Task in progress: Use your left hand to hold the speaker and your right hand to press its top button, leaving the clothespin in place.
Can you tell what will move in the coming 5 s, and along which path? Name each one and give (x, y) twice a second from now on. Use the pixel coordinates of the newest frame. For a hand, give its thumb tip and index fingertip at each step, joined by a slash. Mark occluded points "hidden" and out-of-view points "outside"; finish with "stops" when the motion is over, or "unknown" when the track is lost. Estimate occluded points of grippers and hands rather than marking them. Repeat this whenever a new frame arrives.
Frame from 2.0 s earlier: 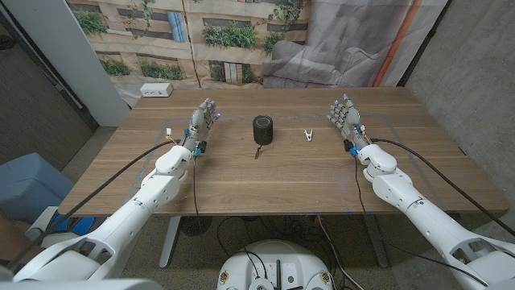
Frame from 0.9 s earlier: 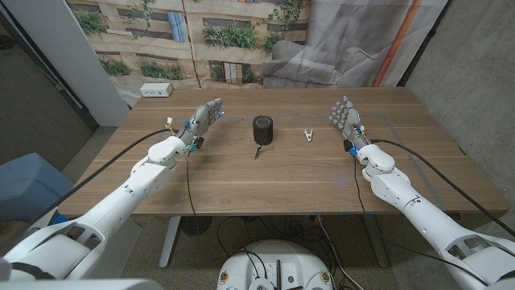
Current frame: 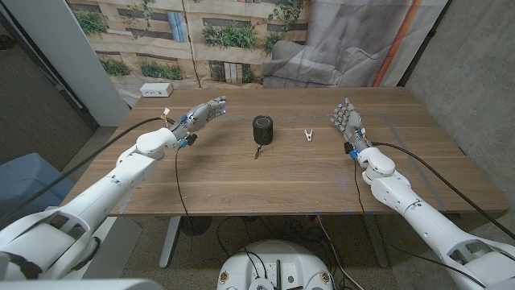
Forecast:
left robot hand: (224, 111)/(226, 98) (230, 114)/(231, 102) (235, 117)/(236, 106) (239, 123)/(242, 110) (244, 130)/(247, 114) (248, 136)/(252, 117) (252, 139)/(257, 119) (256, 140)/(260, 120) (260, 140)/(263, 121) (263, 141)/(266, 121) (267, 143)/(268, 122)
right robot hand: (347, 98)/(339, 106) (348, 99)/(341, 106) (350, 100)/(342, 107) (351, 101)/(344, 108) (352, 102)/(344, 108) (353, 103)/(346, 109) (357, 104)/(349, 111) (360, 106)/(352, 112) (363, 107)/(355, 113) (365, 108)/(357, 115) (367, 110)/(359, 116)

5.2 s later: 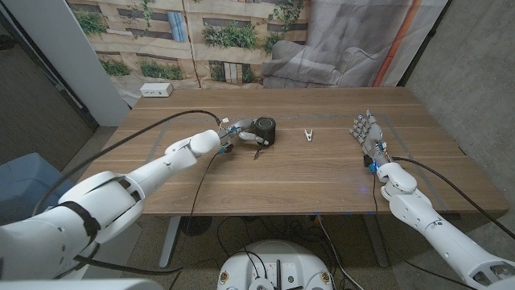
black cylindrical speaker: (266, 131) (266, 131) (265, 130) (263, 124) (262, 119) (264, 115) (266, 112) (268, 109) (273, 110) (278, 112) (283, 116)
left robot hand: (268, 143)/(269, 122) (269, 143)/(269, 122) (270, 142)/(268, 122) (269, 135)/(264, 116) (269, 129)/(263, 110) (270, 126)/(264, 107) (272, 121)/(267, 104) (274, 116)/(269, 101) (278, 115)/(273, 103) (282, 116)/(278, 106) (286, 118)/(282, 110)
right robot hand: (368, 110)/(360, 117) (369, 111)/(360, 118) (369, 112)/(360, 118) (369, 111)/(361, 117) (369, 109)/(361, 116) (368, 108)/(360, 114) (367, 106)/(360, 111) (366, 103)/(359, 108) (360, 102)/(355, 108) (353, 102)/(350, 108) (346, 103)/(346, 107)

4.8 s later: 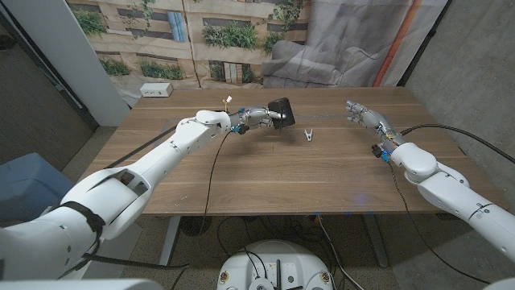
black cylindrical speaker: (282, 114) (285, 119) (288, 124) (291, 127) (295, 129) (296, 131) stops
left robot hand: (285, 116)/(281, 108) (287, 121)/(284, 114) (290, 125)/(286, 119) (292, 128)/(289, 122) (296, 129)/(293, 124) (298, 130)/(295, 126) stops
right robot hand: (348, 101)/(348, 108) (343, 105)/(344, 105) (337, 108)/(341, 102) (331, 109)/(335, 101) (323, 110)/(331, 100) (318, 112)/(325, 100) (313, 116)/(321, 102) (309, 118)/(316, 104) (303, 118)/(310, 103) (299, 118)/(306, 103) (297, 118)/(304, 104)

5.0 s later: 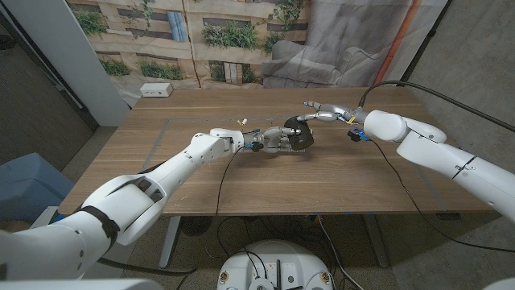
robot's right hand: (300, 110) (300, 112) (300, 114) (300, 115) (302, 116) (301, 118) (301, 119) (301, 121) (300, 124) (301, 121) (302, 115)

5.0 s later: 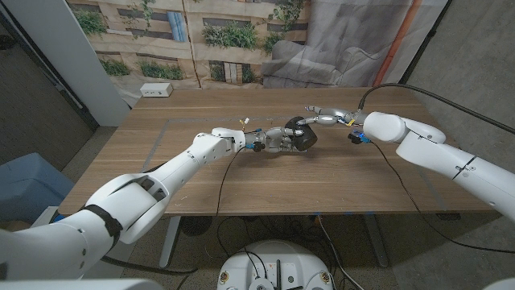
black cylindrical speaker: (301, 134) (300, 134) (299, 133) (295, 129) (287, 122) (278, 118) (273, 116) (273, 118) (274, 121) (276, 124) (277, 127)
left robot hand: (303, 133)/(299, 129) (301, 133)/(299, 130) (301, 132)/(297, 128) (298, 129)/(294, 124) (291, 125)/(286, 118) (282, 122)/(277, 111) (276, 124)/(273, 106) (276, 128)/(273, 107) (277, 133)/(274, 109) (278, 136)/(276, 113) (279, 140)/(278, 116)
right robot hand: (298, 122)/(306, 108) (300, 115)/(306, 101) (301, 108)/(308, 92) (305, 98)/(311, 85) (309, 94)/(317, 83) (313, 91)/(323, 82) (319, 88)/(329, 83) (326, 86)/(332, 88) (333, 86)/(335, 92) (338, 87)/(338, 95) (344, 88)/(340, 97)

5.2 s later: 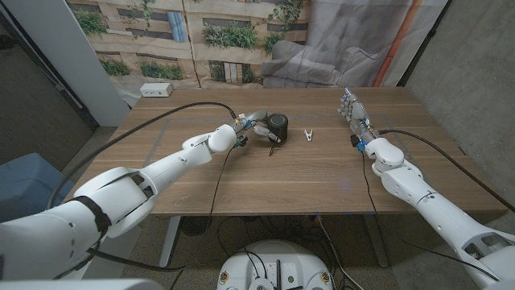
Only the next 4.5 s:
left robot hand: (279, 141)/(278, 118) (279, 144)/(278, 120) (280, 144)/(278, 120) (279, 143)/(276, 121) (278, 140)/(275, 120) (278, 138)/(274, 119) (276, 138)/(273, 119) (275, 138)/(271, 118) (272, 135)/(268, 116) (267, 128)/(262, 113)

